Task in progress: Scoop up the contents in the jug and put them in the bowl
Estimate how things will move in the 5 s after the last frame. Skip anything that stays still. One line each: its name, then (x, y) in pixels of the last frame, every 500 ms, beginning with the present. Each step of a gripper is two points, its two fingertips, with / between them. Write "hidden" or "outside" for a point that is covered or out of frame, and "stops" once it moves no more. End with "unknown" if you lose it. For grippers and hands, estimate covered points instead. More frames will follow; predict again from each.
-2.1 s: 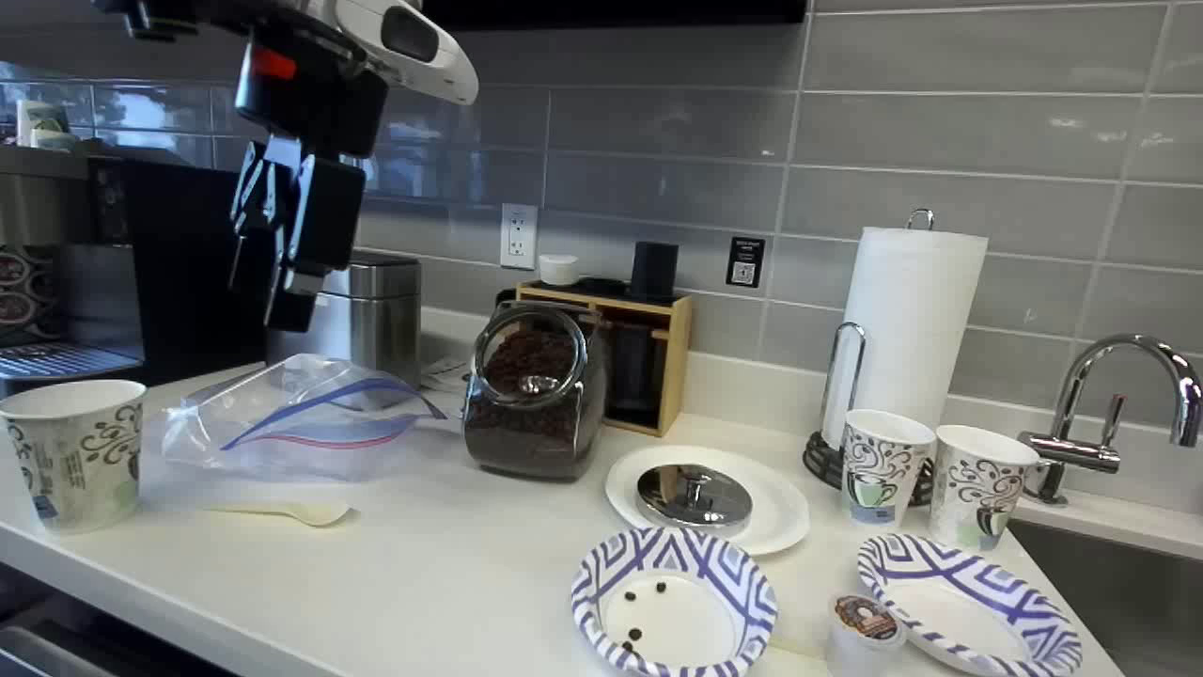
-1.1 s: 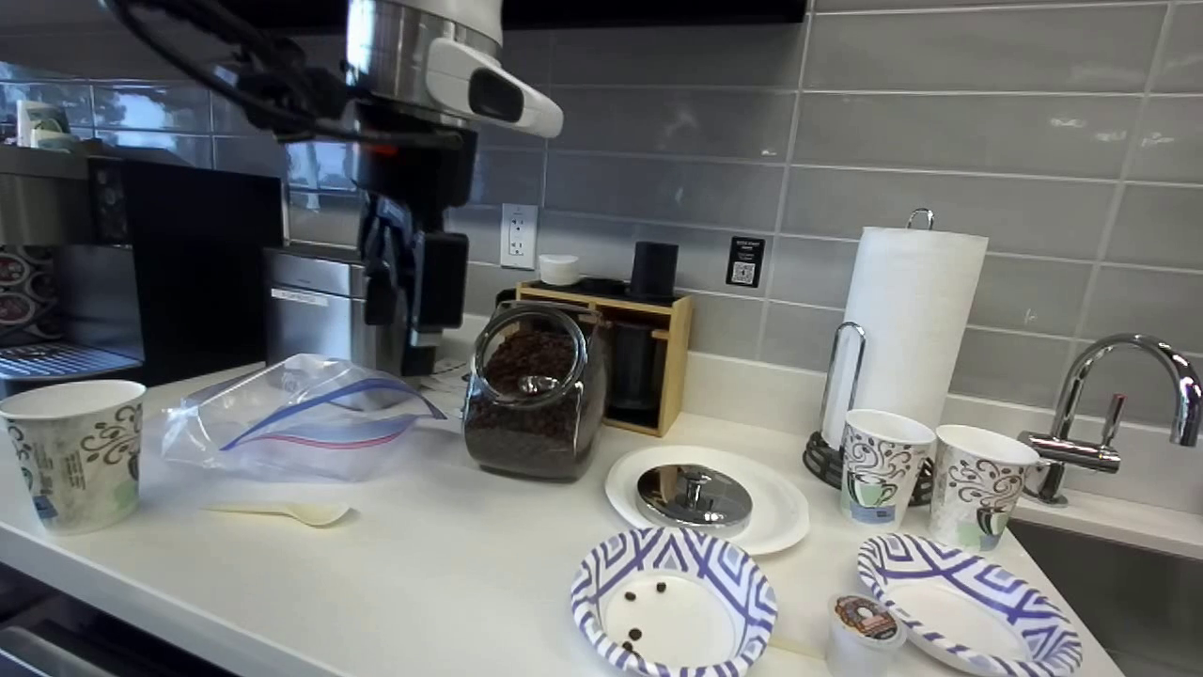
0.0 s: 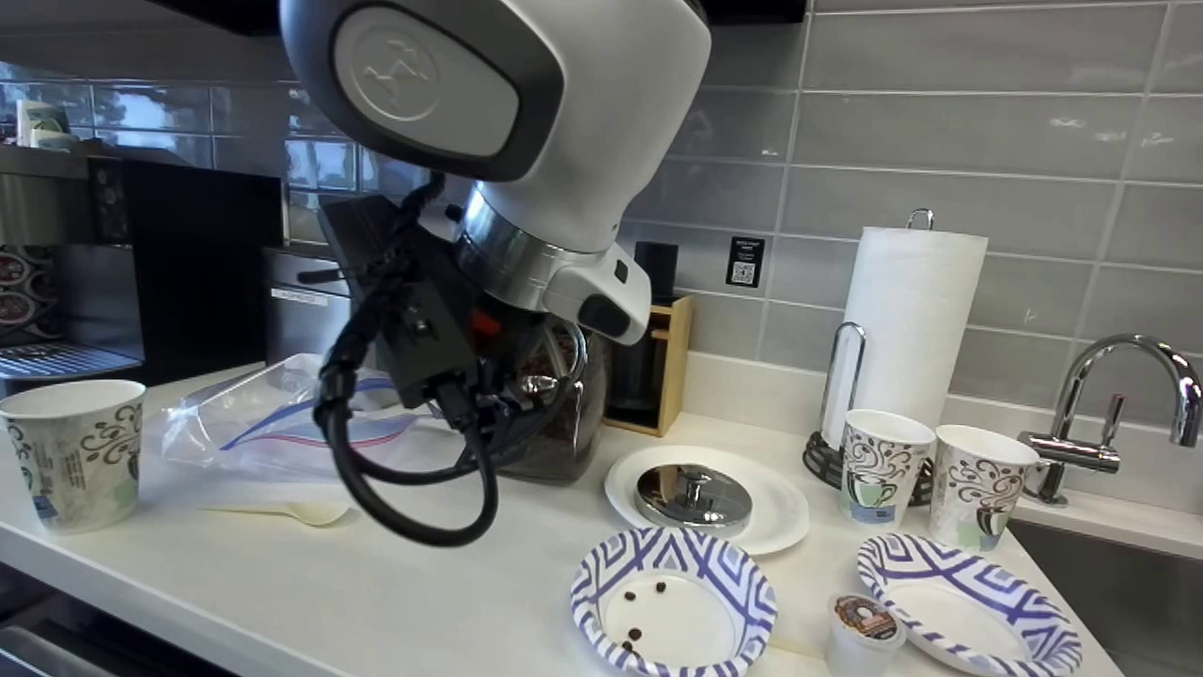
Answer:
gripper: (465, 463)/(424, 381) (478, 461)/(432, 382) (507, 437)/(454, 361) (509, 438)/(460, 358) (522, 435)/(478, 355) (520, 428)/(482, 357) (504, 408)/(491, 381) (502, 394)/(501, 392) (503, 396)/(502, 393) (515, 414)/(498, 379) (525, 428)/(488, 352)

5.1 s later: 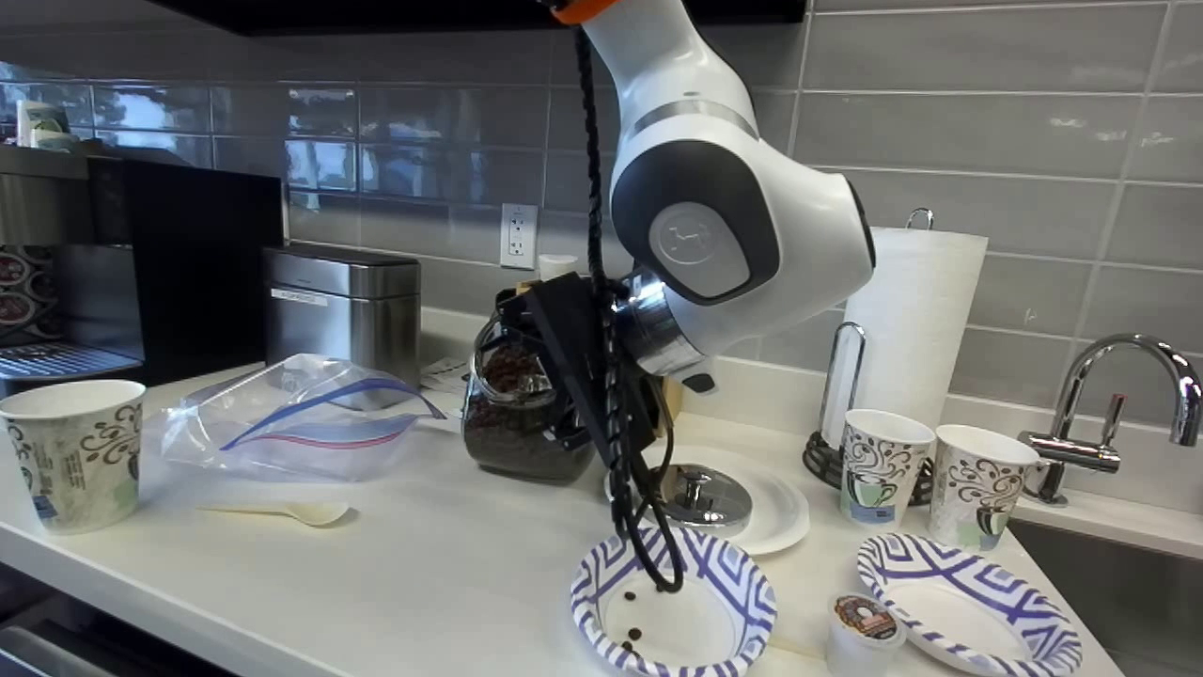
gripper: (524, 428)/(486, 352) (502, 413)/(483, 374) (491, 399)/(490, 396) (494, 407)/(492, 404) (505, 391)/(504, 389) (511, 387)/(509, 385) (512, 390)/(510, 388) (530, 399)/(528, 397) stops

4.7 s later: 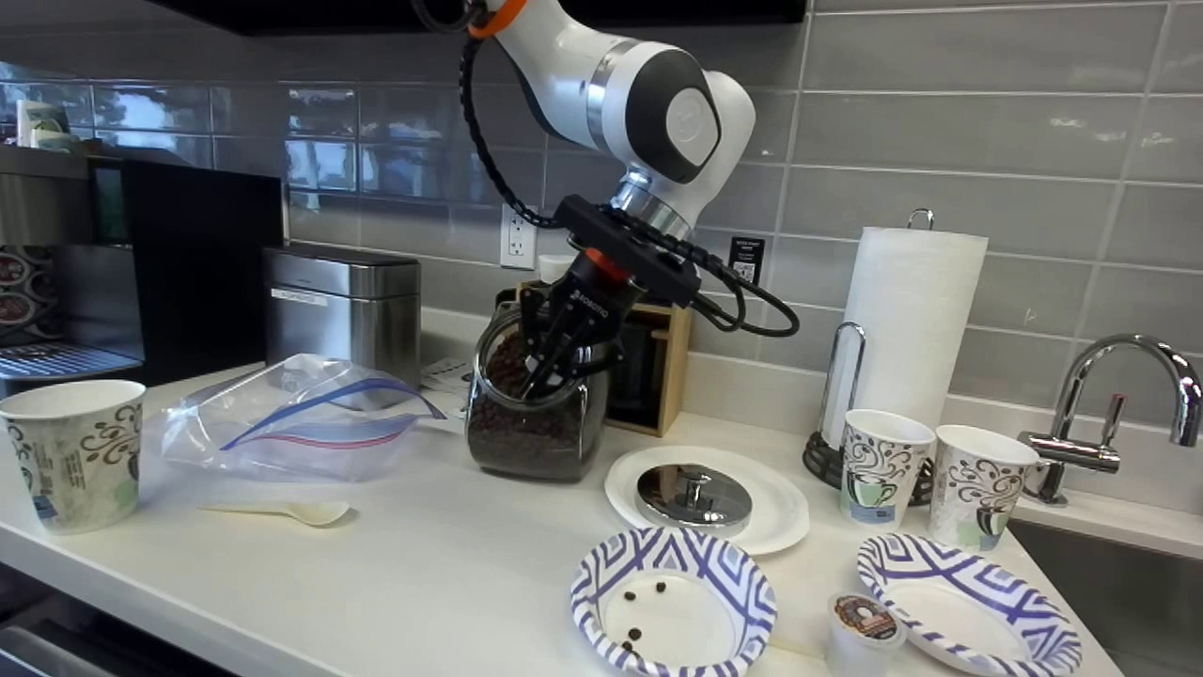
metal scoop: (538, 384) (529, 380) (522, 374) (515, 368) (512, 362) (511, 356) (510, 348) (508, 356) (512, 379) (531, 402) (557, 428)
gripper: (528, 396)/(526, 394) (518, 396)/(515, 394) (507, 387)/(505, 385) (494, 381)/(492, 378) (496, 370)/(494, 367) (500, 365)/(498, 362) (502, 352)/(500, 349) (493, 361)/(491, 358) (512, 399)/(509, 395) (552, 449)/(549, 446) (560, 463)/(556, 459)

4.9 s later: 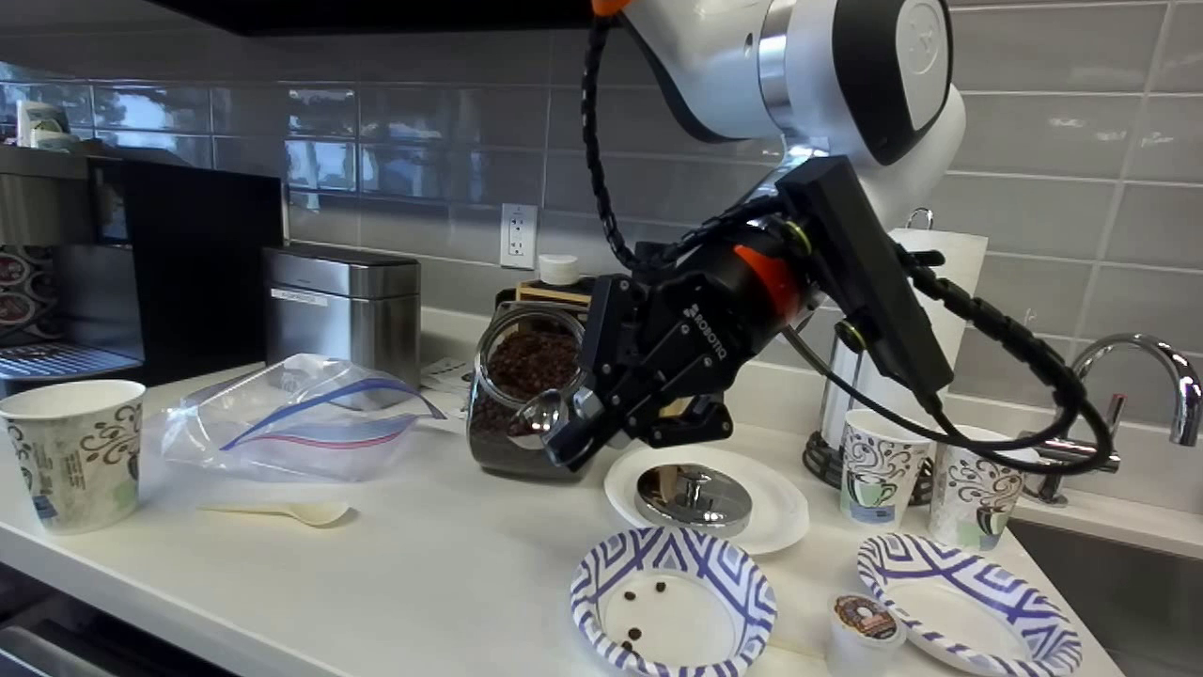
metal scoop: (547, 423) (620, 464) (693, 504) (733, 513) (732, 512) (728, 513) (723, 511) (713, 504) (702, 497) (696, 496) (673, 491)
portion of coffee beans: (528, 431) (596, 472) (664, 514) (708, 524) (709, 531) (673, 584) (643, 629) stops
gripper: (560, 463)/(556, 459) (618, 504)/(614, 501) (737, 567)/(733, 564) (790, 563)/(786, 562) (785, 552)/(781, 552) (764, 550)/(759, 549) (768, 545)/(763, 546) (759, 534)/(754, 535) (742, 525)/(736, 527) (729, 525)/(723, 527) (683, 525)/(677, 526)

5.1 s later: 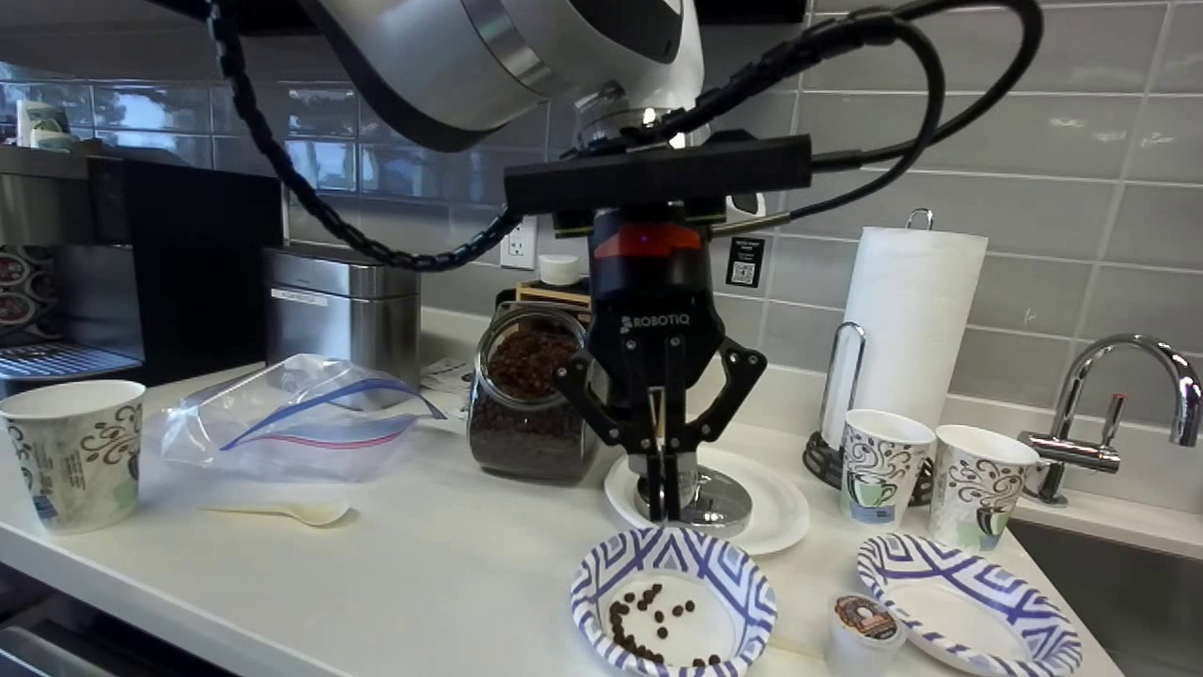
metal scoop: (665, 489) (612, 438) (563, 382) (538, 353) (531, 353) (527, 358) (524, 366) (524, 374) (524, 379) stops
gripper: (667, 515)/(661, 515) (612, 466)/(607, 465) (549, 393)/(545, 391) (531, 366)/(528, 363) (526, 361)/(524, 358) (519, 367)/(517, 365) (515, 374)/(513, 371) (512, 380)/(510, 377) (513, 387)/(512, 384) (513, 393)/(511, 390) (517, 397)/(512, 389)

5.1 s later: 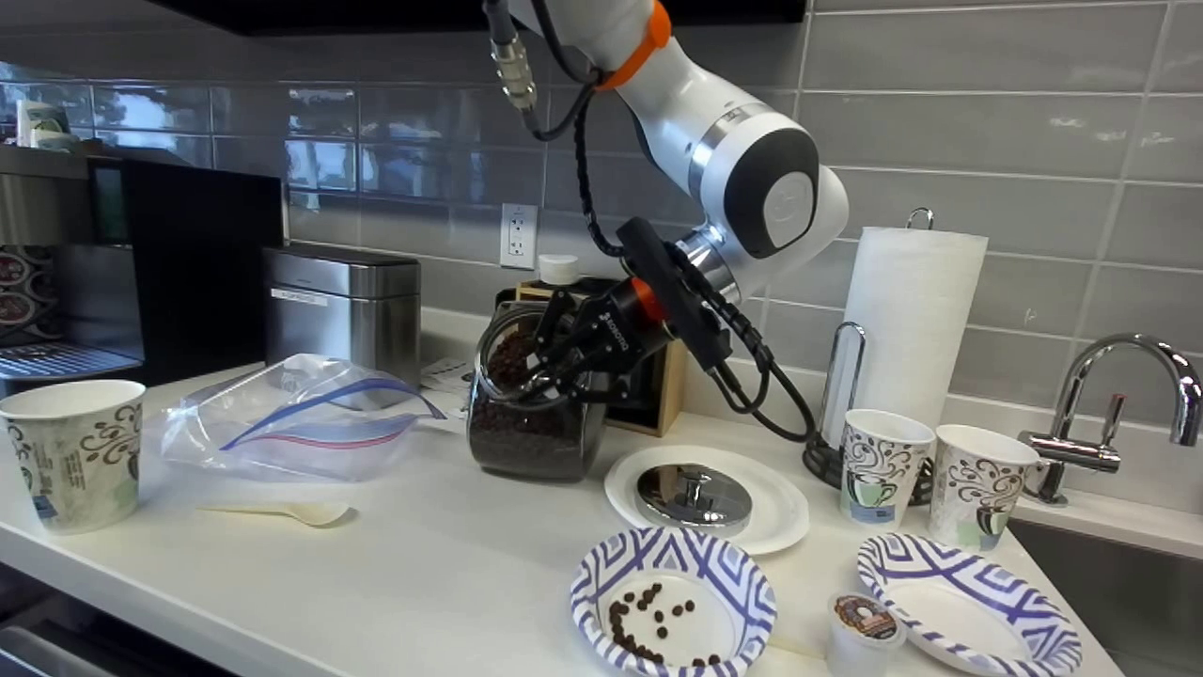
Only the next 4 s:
gripper: (519, 400)/(512, 388) (539, 417)/(507, 363) (561, 418)/(511, 344) (597, 393)/(534, 327) (625, 373)/(558, 320) (606, 351)/(528, 300) (610, 331)/(520, 281) (597, 308)/(500, 259) (573, 291)/(475, 242)

